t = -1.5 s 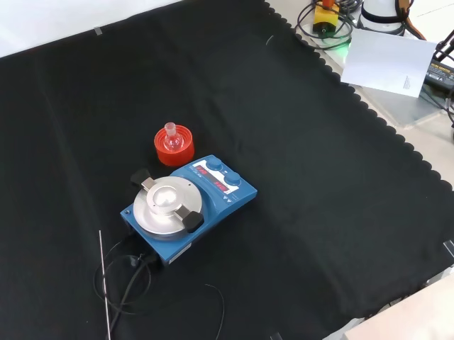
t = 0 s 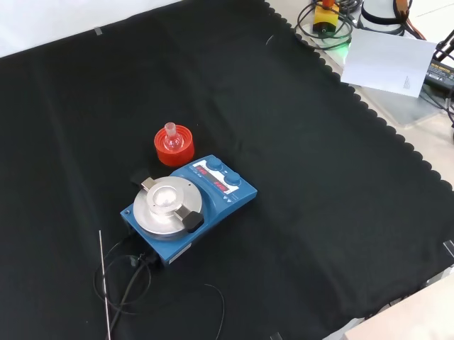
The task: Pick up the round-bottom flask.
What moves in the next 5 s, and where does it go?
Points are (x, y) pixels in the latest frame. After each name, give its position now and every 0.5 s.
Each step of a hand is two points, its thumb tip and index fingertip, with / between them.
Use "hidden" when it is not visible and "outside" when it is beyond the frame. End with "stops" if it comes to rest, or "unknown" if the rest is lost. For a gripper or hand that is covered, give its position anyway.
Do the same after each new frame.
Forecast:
white robot hand: outside (199, 25)/(160, 20) (189, 42)/(151, 40) (182, 68)/(145, 67) (181, 88)/(141, 85) (182, 103)/(140, 100) (183, 111)/(143, 109) (186, 117)/(147, 117) (188, 124)/(150, 124) (186, 129)/(154, 130) (184, 130)/(153, 131)

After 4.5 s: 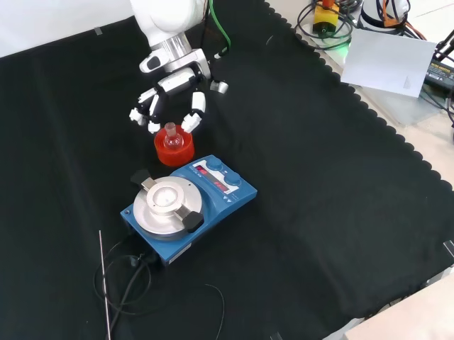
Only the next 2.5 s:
white robot hand: (186, 129)/(154, 130) (184, 130)/(153, 131) (183, 131)/(156, 132) (182, 130)/(162, 130) (183, 131)/(165, 130) (181, 127)/(162, 124)

